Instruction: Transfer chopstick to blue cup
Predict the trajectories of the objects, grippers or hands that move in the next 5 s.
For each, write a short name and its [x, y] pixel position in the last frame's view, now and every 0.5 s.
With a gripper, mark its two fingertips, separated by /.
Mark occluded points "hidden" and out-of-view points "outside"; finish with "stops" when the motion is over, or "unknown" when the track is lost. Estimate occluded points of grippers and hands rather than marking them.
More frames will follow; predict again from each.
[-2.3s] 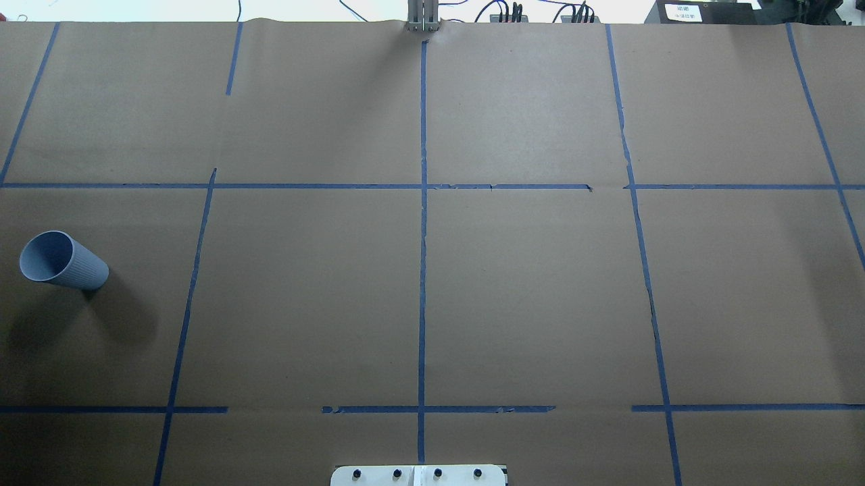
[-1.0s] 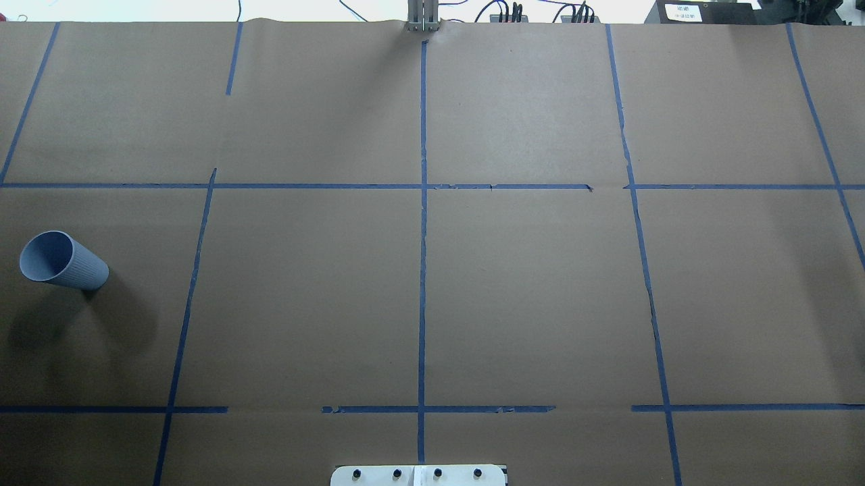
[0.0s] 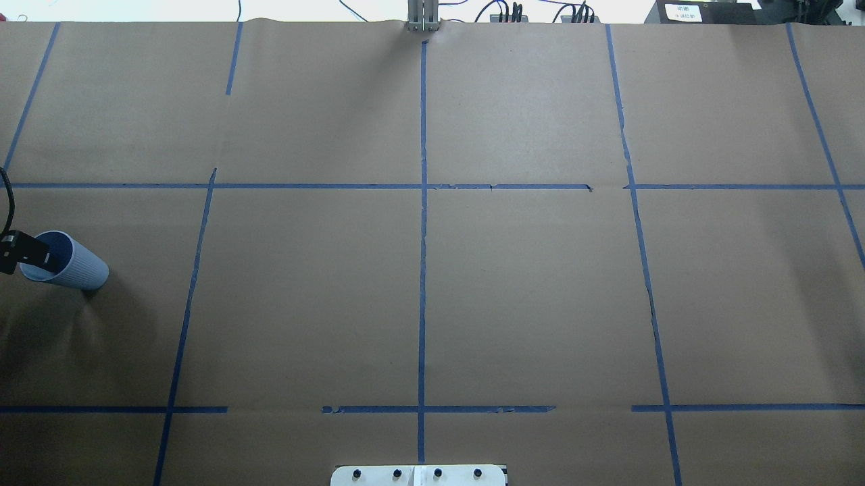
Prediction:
blue cup: [62, 261] [67, 259] [145, 218] [275, 219] [414, 237] [421, 251] stops
robot's left gripper: [13, 271]/[52, 269] [38, 267]/[42, 267] [100, 218]/[103, 217] [289, 231]/[292, 231] [388, 243]/[391, 243] [397, 255]/[403, 254] [363, 221]/[414, 210] [332, 181]/[391, 165] [244, 174]/[308, 168] [190, 176]/[257, 181] [185, 175]/[252, 182]

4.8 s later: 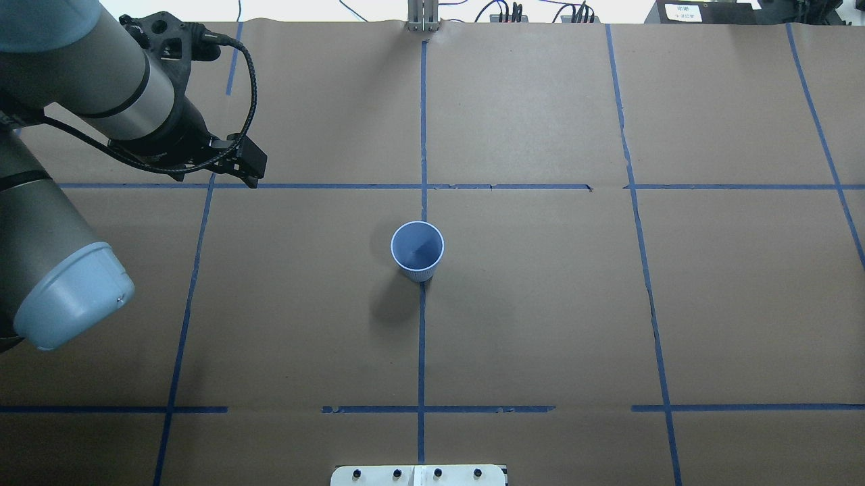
pink chopstick: hidden hidden hidden hidden hidden hidden hidden hidden hidden [692, 92] [559, 125]
robot's left gripper: [185, 175]/[253, 182] [184, 175]/[251, 182] [183, 176]/[251, 182] [182, 176]/[250, 182] [182, 175]/[250, 182] [179, 178]/[247, 184] [172, 181]/[241, 187] [138, 166]/[207, 175] [43, 136]/[111, 159] outside/[16, 149] outside
robot's right gripper: outside outside outside outside outside outside outside outside outside [702, 16]/[709, 18] [545, 66]/[552, 68]

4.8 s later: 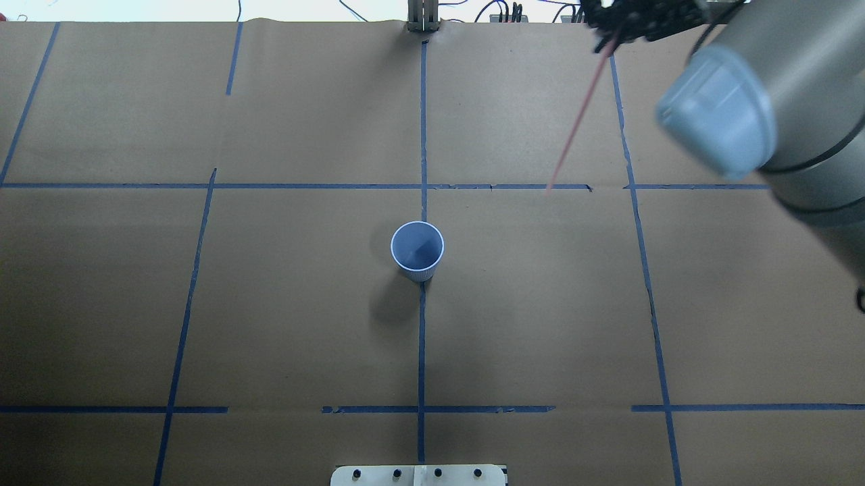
pink chopstick: [581, 115] [521, 142] [461, 170] [412, 203] [420, 216] stops
robot's right gripper: [595, 49]/[602, 51] [477, 100]/[484, 101] [422, 123]/[428, 124] [406, 152]/[414, 152] [396, 147]/[446, 150] [564, 123]/[633, 127] [769, 128]/[833, 117] outside outside outside outside

